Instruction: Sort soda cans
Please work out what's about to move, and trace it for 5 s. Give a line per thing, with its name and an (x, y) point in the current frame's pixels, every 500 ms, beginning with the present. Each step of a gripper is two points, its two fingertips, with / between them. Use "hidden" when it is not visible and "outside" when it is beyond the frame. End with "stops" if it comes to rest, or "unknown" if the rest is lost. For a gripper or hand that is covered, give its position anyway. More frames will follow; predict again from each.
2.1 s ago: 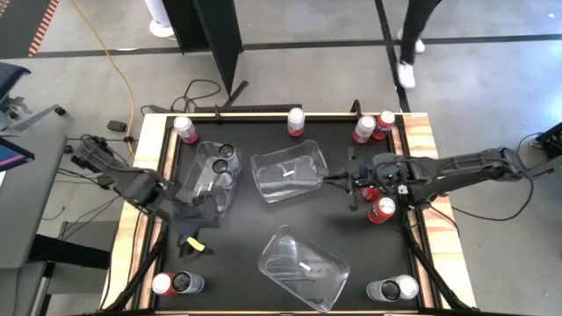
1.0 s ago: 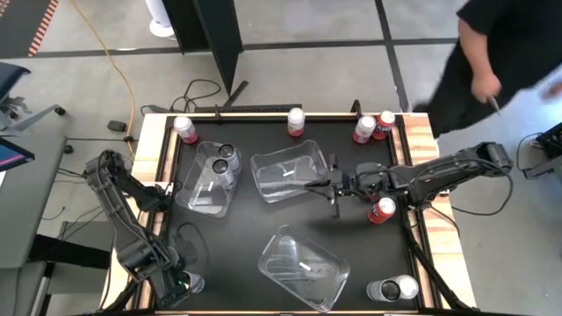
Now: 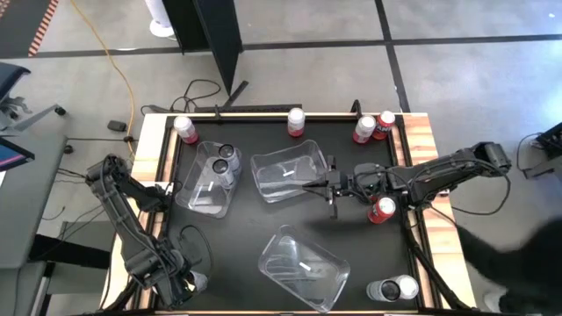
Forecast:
silver soda can: (191, 282) (191, 282) (191, 282) (191, 282) (192, 282) (192, 282) (192, 282) (192, 280) (198, 267) (210, 234) (216, 195)
robot's left gripper: (175, 265)/(186, 288) (171, 261)/(183, 284) (174, 264)/(187, 286) (178, 268)/(190, 289) (180, 269)/(193, 290) (181, 271)/(193, 293) (184, 268)/(195, 290) (186, 267)/(194, 282) (185, 262)/(193, 276) (204, 221)/(214, 233) (204, 183)/(216, 192)

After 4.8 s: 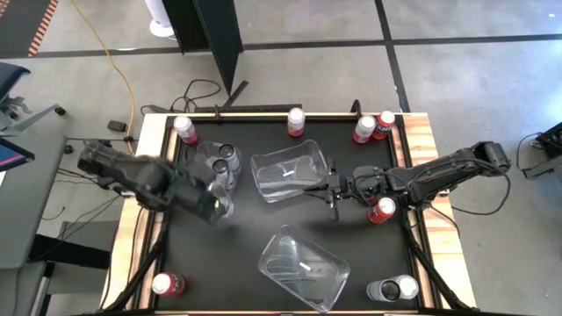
silver soda can: (220, 201) (212, 186) (210, 184) (212, 187) (214, 188) (216, 189) (215, 190) (213, 189) (211, 187) (207, 177) (205, 167)
robot's left gripper: (205, 194)/(216, 204) (203, 179)/(215, 187) (197, 177)/(210, 185) (206, 179)/(218, 187) (212, 182)/(224, 189) (217, 180)/(230, 189) (216, 181)/(229, 190) (213, 182)/(224, 191) (204, 178)/(216, 186) (194, 165)/(206, 173) (197, 154)/(209, 161)

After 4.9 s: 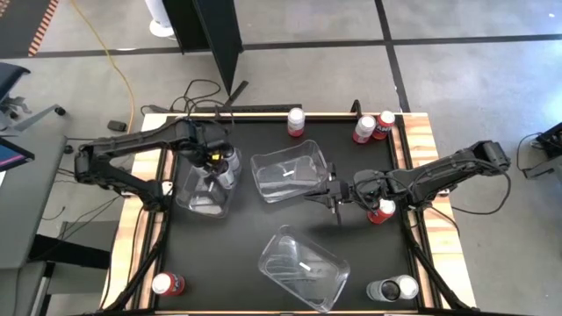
silver soda can: (205, 169) (206, 163) (207, 162) (209, 164) (211, 185) (212, 192) stops
robot's left gripper: (197, 156)/(209, 164) (200, 146)/(212, 154) (203, 146)/(214, 153) (204, 145)/(217, 154) (203, 145)/(217, 155) (188, 159)/(202, 169) (196, 186)/(211, 195) (199, 194)/(215, 203) (207, 197)/(223, 204) stops

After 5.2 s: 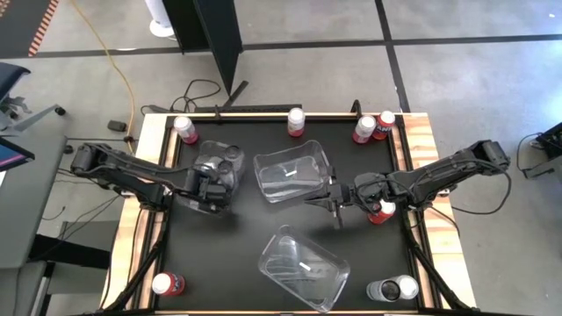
robot's left gripper: (206, 196)/(221, 202) (205, 189)/(220, 194) (209, 182)/(222, 189) (203, 157)/(217, 165) (190, 151)/(192, 152) (192, 155)/(192, 155) (203, 152)/(203, 152) (211, 152)/(211, 152) (217, 151)/(217, 151) (225, 151)/(225, 151) (229, 153)/(229, 153)
robot's right gripper: (305, 202)/(304, 199) (304, 202)/(304, 198) (304, 196)/(304, 192) (282, 190)/(283, 183) (264, 175)/(266, 168) (264, 166)/(265, 158) (264, 171)/(265, 163) stops

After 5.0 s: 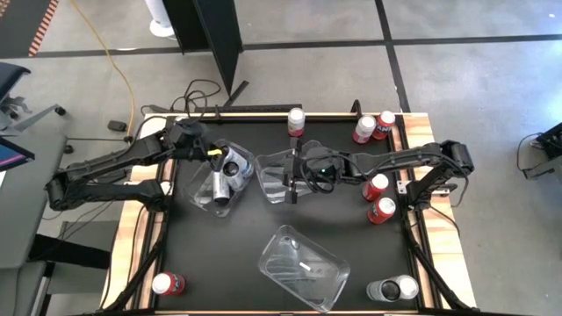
robot's left gripper: (229, 153)/(229, 153) (232, 152)/(232, 152) (241, 157)/(241, 157) (241, 161)/(241, 161) (246, 162)/(246, 162) (245, 160)/(245, 160) (241, 151)/(241, 151) (224, 153)/(224, 153) (207, 179)/(208, 188) (216, 189)/(217, 199) (218, 191)/(219, 200)

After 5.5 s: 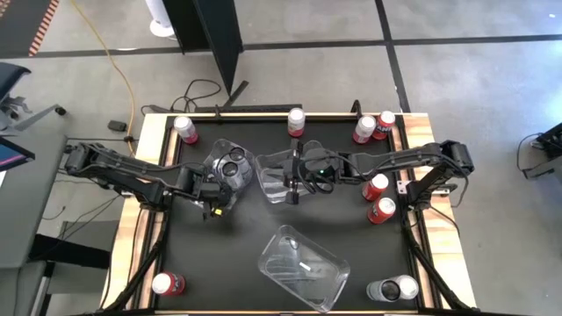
silver soda can: (220, 183) (220, 183) (220, 183) (220, 183) (221, 182) (222, 180) (223, 178) (224, 177) (225, 175) stops
robot's left gripper: (217, 190)/(219, 199) (217, 188)/(219, 196) (216, 192)/(216, 194) (217, 187)/(217, 196) (215, 182)/(215, 193) (218, 184)/(217, 194) (217, 185)/(216, 195) (218, 184)/(218, 194) (217, 183)/(217, 189) (213, 181)/(213, 186) (211, 176)/(212, 181)

